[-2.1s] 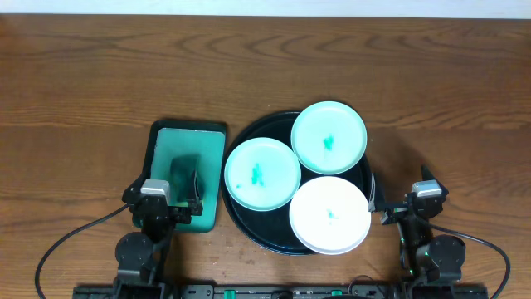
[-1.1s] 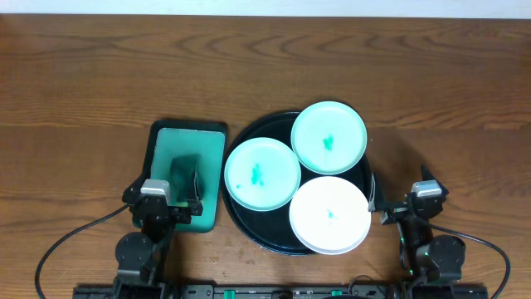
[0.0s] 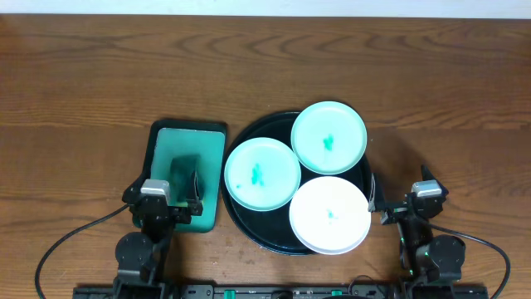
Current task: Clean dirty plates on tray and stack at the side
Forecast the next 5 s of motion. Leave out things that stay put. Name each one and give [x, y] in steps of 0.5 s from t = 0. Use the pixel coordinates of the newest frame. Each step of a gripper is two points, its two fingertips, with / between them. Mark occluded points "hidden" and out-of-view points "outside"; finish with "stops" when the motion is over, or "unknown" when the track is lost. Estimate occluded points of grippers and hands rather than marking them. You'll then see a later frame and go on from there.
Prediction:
green and yellow sponge: [187, 180] [187, 180] [187, 180] [187, 180] [187, 180] [187, 180] [187, 180] [187, 180] [186, 177] [181, 170] [177, 167]
robot's left gripper: [151, 169]/[194, 173] [151, 169]/[194, 173] [156, 170]/[197, 174] [167, 151]/[207, 154] [169, 152]/[210, 149] [171, 156]/[212, 151] [180, 154]/[197, 153] [183, 161]/[199, 160] [180, 181]/[193, 179] [186, 180]/[188, 180] [173, 165]/[175, 164]
robot's right gripper: [374, 173]/[419, 167] [374, 173]/[420, 167] [374, 173]/[418, 168] [379, 146]/[423, 145] [353, 143]/[389, 153] [333, 156]/[369, 162] [333, 155]/[369, 161] [325, 163]/[361, 165] [321, 166]/[357, 167] [337, 164]/[340, 164] [293, 151]/[313, 148]

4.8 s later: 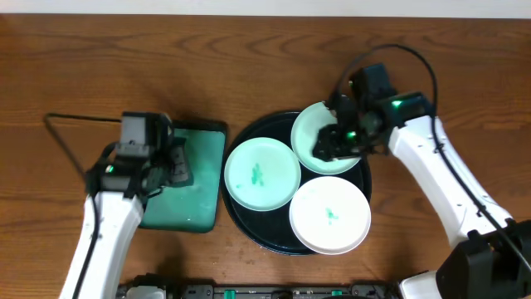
green and yellow sponge: [178, 166] [177, 168] [177, 168] [177, 168] [177, 168] [177, 168] [177, 168] [194, 170] [223, 173] [251, 176] [271, 174]
robot's left gripper: [175, 162]/[177, 161] [174, 167]/[176, 167] [174, 167]/[176, 167] [174, 167]/[176, 167] [174, 167]/[176, 167] [174, 167]/[176, 167] [174, 167]/[176, 167] [193, 159]/[195, 158] [243, 174]/[245, 174] [255, 172]/[256, 172] [282, 171]/[284, 170]
robot's right gripper: [312, 153]/[330, 151] [291, 167]/[308, 166] [291, 170]/[305, 170] [291, 166]/[308, 166] [283, 181]/[299, 180] [290, 174]/[305, 173] [296, 179]/[297, 179] stops

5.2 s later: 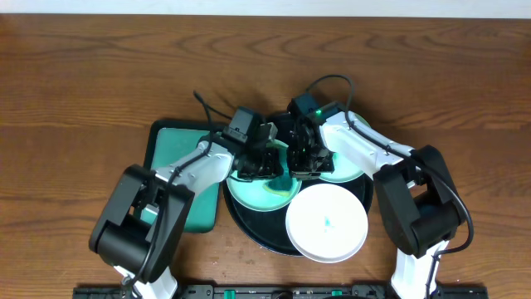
mint green plate: [264, 175] [260, 177] [256, 179] [261, 182] [265, 185] [265, 184] [265, 184] [264, 184] [264, 184] [269, 175] [277, 161]
mint green plate: [334, 146] [330, 144] [327, 144] [326, 140] stops
white plate: [327, 223] [325, 220] [324, 220] [331, 217] [339, 213] stops
green and yellow sponge: [280, 174] [265, 171] [246, 174] [259, 181] [273, 188] [279, 183] [231, 166] [210, 171] [189, 176] [180, 177] [179, 177]
robot's left gripper: [281, 170]/[282, 170] [258, 171]/[260, 171] [235, 174]/[237, 174] [238, 179]/[239, 179] [277, 187]/[279, 187] [280, 181]/[281, 181] [235, 167]/[237, 167] [172, 167]/[174, 166] [167, 178]/[195, 171] [148, 170]/[182, 160] [143, 180]/[178, 171]
robot's right gripper: [298, 180]/[298, 180] [295, 180]/[295, 180] [293, 181]/[293, 181] [293, 181]/[293, 181] [299, 182]/[299, 182] [300, 184]/[300, 184] [300, 185]/[300, 185] [299, 186]/[299, 186] [299, 186]/[299, 186] [293, 178]/[293, 178] [327, 168]/[327, 168]

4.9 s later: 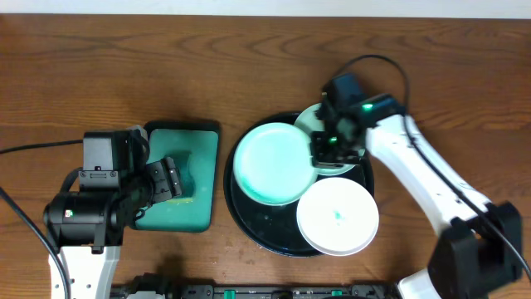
mint green plate: [275, 164] [282, 153] [288, 142] [292, 144] [290, 149] [293, 154] [292, 155] [284, 128] [394, 92] [435, 104] [448, 124]
robot's right gripper: [313, 165]/[313, 165] [329, 192]/[329, 192] [328, 131]/[328, 131] [325, 130]/[325, 130] [320, 130]/[320, 130] [303, 136]/[303, 136] [303, 137]/[303, 137] [310, 128]/[310, 128] [435, 101]/[435, 101] [480, 137]/[480, 137] [473, 148]/[477, 153]

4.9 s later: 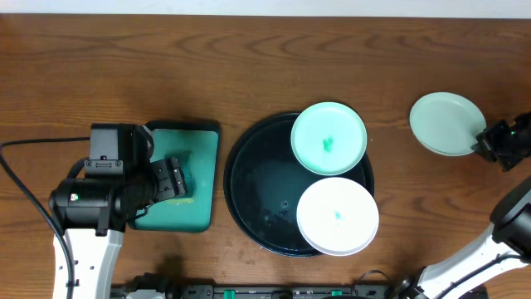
mint green plate: [329, 139] [329, 139] [329, 139] [329, 139] [321, 134] [299, 143] [286, 152] [283, 154] stops
robot's left gripper: [147, 183]/[182, 174] [147, 184]/[182, 174] [147, 184]/[182, 174] [147, 184]/[182, 174] [147, 184]/[182, 174] [147, 184]/[182, 174] [147, 184]/[182, 174] [146, 183]/[182, 174] [154, 184]/[179, 177] [168, 181]/[187, 175] [181, 176]/[183, 176]
robot's right gripper: [475, 147]/[475, 147] [474, 143]/[482, 153] [406, 81]/[443, 89] [351, 121]/[370, 123] [352, 127]/[352, 127] [332, 137]/[332, 137] [313, 145]/[326, 145] [309, 143]/[317, 143] [310, 144]/[310, 144] stops

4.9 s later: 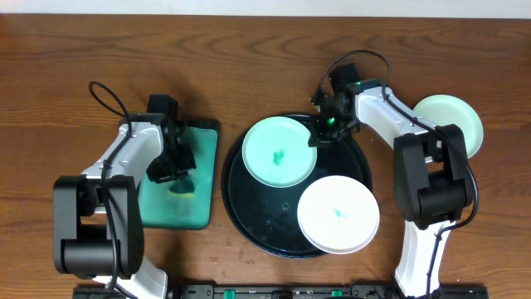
green and yellow sponge: [181, 174] [175, 157] [157, 143] [159, 147] [179, 165] [199, 154] [247, 140] [265, 149] [296, 161] [286, 159] [264, 154]
robot's left gripper: [180, 174]/[182, 174] [176, 161]/[178, 161] [147, 144]/[150, 144] [156, 142]/[159, 141] [179, 167]/[180, 166] [191, 155]/[193, 155] [252, 135]/[254, 135] [267, 152]/[269, 151] [301, 164]/[302, 164] [298, 165]/[300, 164] [260, 151]/[261, 151]

